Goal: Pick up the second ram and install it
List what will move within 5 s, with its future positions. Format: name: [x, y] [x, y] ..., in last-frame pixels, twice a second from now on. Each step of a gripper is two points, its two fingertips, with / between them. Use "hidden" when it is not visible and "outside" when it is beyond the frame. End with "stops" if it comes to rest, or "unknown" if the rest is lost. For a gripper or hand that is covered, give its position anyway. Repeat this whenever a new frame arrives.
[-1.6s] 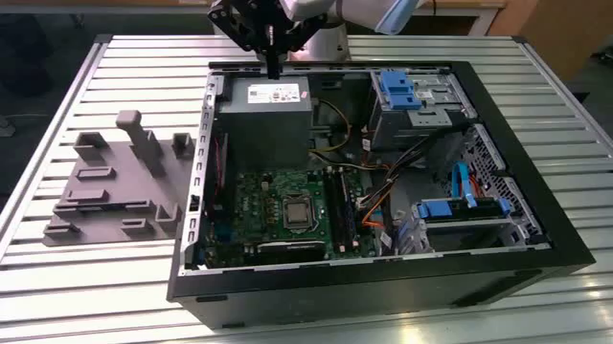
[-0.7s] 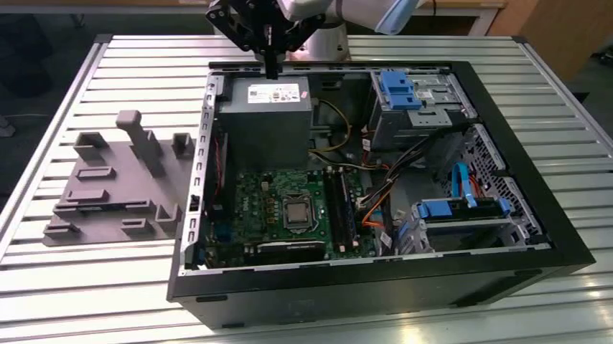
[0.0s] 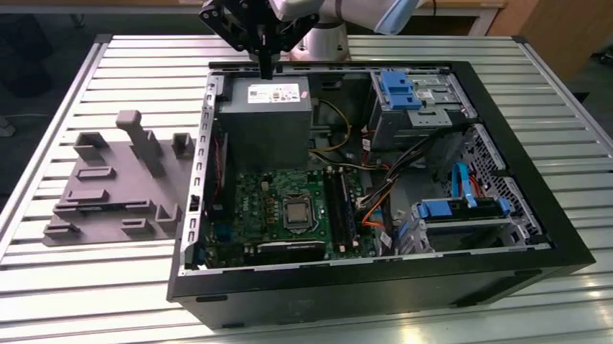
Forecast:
gripper: [269, 84]/[269, 84] [267, 84]/[267, 84] [264, 84]/[264, 84] [262, 84]/[261, 84] [259, 84]/[258, 84] [255, 84]/[254, 84] [252, 84]/[252, 84] [249, 84]/[248, 84] [245, 84]/[245, 84] [242, 85]/[241, 85] [237, 85]/[237, 85]

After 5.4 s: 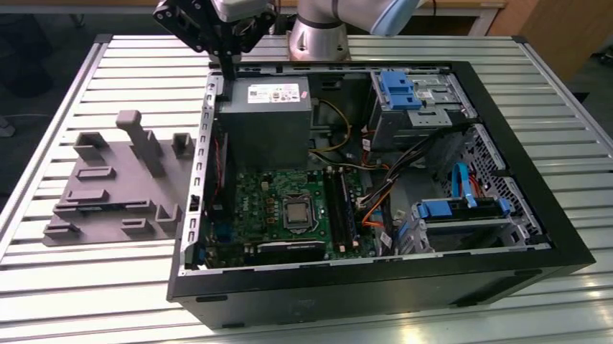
gripper: [234, 85]/[233, 85] [229, 85]/[229, 85] [223, 85]/[222, 85] [215, 85]/[215, 85] [210, 85]/[210, 85] [201, 85]/[200, 85] [193, 85]/[192, 85] [186, 86]/[185, 86] [178, 86]/[178, 86] [171, 86]/[170, 86] [162, 86]/[162, 86]

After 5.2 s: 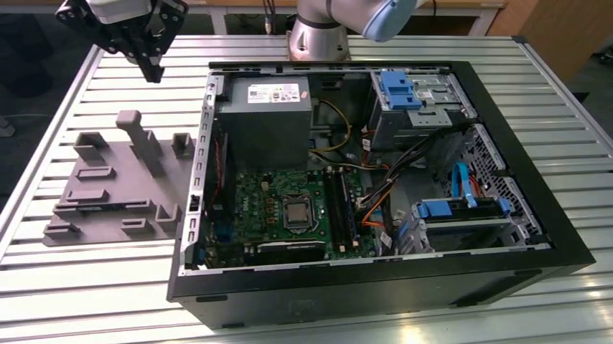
gripper: [159, 86]/[159, 86] [151, 86]/[151, 86] [144, 87]/[144, 87] [137, 87]/[136, 87] [129, 87]/[129, 87] [122, 87]/[121, 87] [113, 88]/[112, 87] [103, 88]/[103, 88] [92, 88]/[91, 88] [78, 88]/[78, 88] [72, 90]/[71, 90]

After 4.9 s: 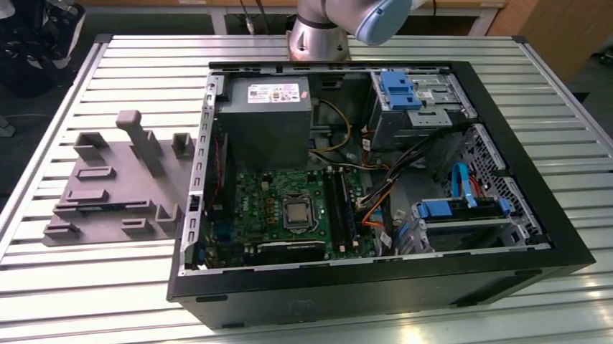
gripper: [73, 89]/[72, 89] [68, 92]/[67, 92] [61, 102]/[60, 102] [55, 109]/[54, 109] stops

